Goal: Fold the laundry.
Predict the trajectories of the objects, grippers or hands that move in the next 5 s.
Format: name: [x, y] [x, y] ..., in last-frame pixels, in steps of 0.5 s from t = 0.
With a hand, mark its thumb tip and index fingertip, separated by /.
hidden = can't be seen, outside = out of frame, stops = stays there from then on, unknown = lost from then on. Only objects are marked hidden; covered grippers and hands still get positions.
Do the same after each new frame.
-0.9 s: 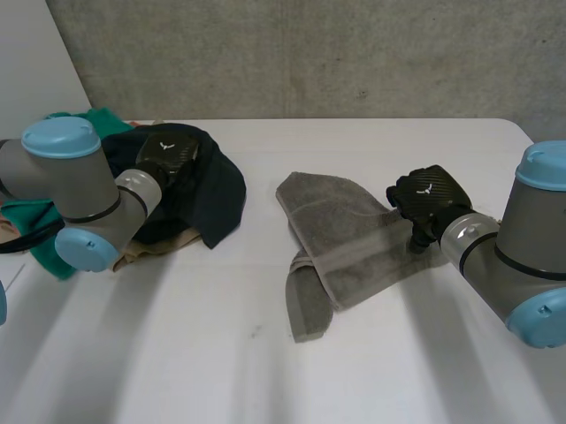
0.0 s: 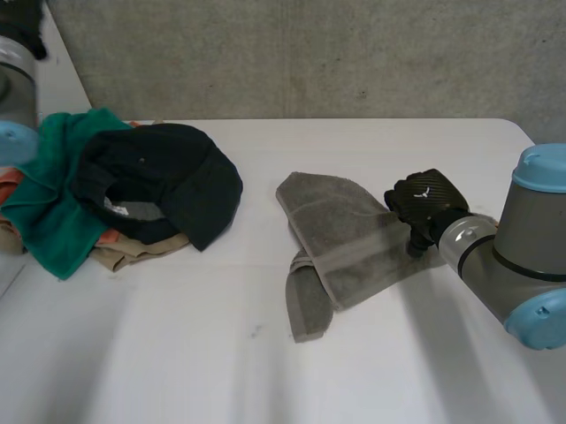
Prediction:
gray towel: [364, 243] [364, 243] [364, 243] [364, 243] [364, 243] [358, 206] [359, 185] [329, 216] [337, 236] [324, 247] [325, 236]
black garment: [158, 183] [158, 183] [148, 179] [98, 167] [92, 196] [88, 190] stops
left black-gloved robot hand: [42, 55]/[42, 16] [135, 144]/[163, 109] [119, 147]/[134, 126] [73, 116]/[86, 94] [126, 135]/[165, 78] [242, 238]/[264, 164] [315, 257]/[328, 219] [259, 196]/[271, 175] [267, 245]/[284, 199] [177, 268]/[202, 211] [181, 246]/[198, 206]
right black-gloved robot hand: [413, 254]/[391, 208] [411, 259]/[387, 215] [414, 262]/[387, 218] [409, 259]/[383, 206] [382, 266]/[357, 212] [376, 119]/[363, 99] [392, 77]/[376, 54] [450, 161]/[444, 140] [466, 189]/[468, 137] [454, 275]/[432, 230] [441, 239]/[426, 202]

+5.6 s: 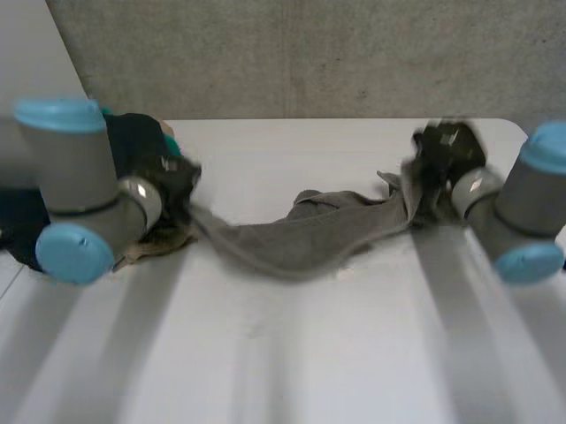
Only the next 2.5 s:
gray towel: [325, 223] [309, 146] [327, 237] [348, 175] [343, 92] [344, 215]
left black-gloved robot hand: [185, 221]/[193, 200] [145, 141]/[152, 124] [129, 272]/[148, 254] [157, 144]/[169, 126] [146, 80]/[154, 63] [141, 252]/[158, 232]
right black-gloved robot hand: [425, 196]/[418, 170] [473, 121]/[468, 99] [546, 252]/[528, 234] outside [546, 97]/[537, 82] [562, 260]/[553, 245]

